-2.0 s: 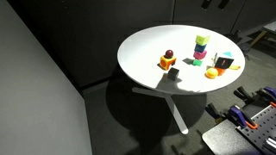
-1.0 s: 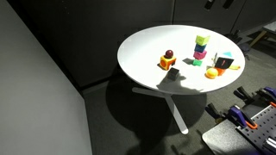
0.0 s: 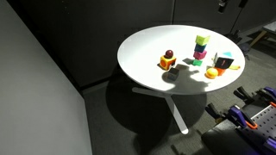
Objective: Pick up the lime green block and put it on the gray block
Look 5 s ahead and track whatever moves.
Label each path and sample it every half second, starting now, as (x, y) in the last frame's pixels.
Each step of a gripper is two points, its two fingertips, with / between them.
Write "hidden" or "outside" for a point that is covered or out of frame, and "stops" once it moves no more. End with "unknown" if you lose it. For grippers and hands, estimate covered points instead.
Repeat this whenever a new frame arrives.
gripper: (242, 8)/(222, 13) (239, 13)/(222, 18) (234, 17)/(220, 22) (232, 17)/(218, 22) (231, 18)/(218, 23) (231, 23)/(217, 28) (228, 27)/(215, 31) (223, 28)/(211, 32) (219, 29)/(207, 33) (215, 31)/(204, 35) (212, 32)/(201, 37)

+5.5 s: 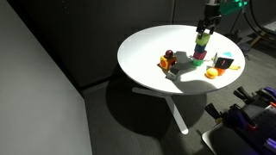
lime green block: (202, 39) (203, 38) (205, 32) (203, 32) (200, 36) (200, 38) (199, 39) (195, 43) (190, 49) (185, 55) (180, 61)
gripper: (211, 34)/(200, 39) (208, 38)/(202, 41) (210, 32)/(204, 35) (208, 31)/(202, 34) (204, 35)/(200, 38) (204, 36)/(201, 40) (204, 36)/(201, 40) (200, 41)/(196, 45) (193, 47)/(191, 52) (188, 53)/(185, 58) (185, 58)/(182, 63)

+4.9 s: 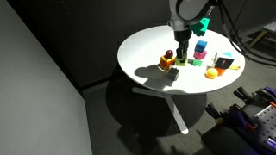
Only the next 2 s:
lime green block: (181, 60) (179, 63) (177, 65) (176, 67) (175, 67)
gripper: (185, 57)/(183, 62) (183, 61)/(180, 66) (181, 62)/(178, 67) (180, 63)/(177, 68) (180, 64)/(176, 69)

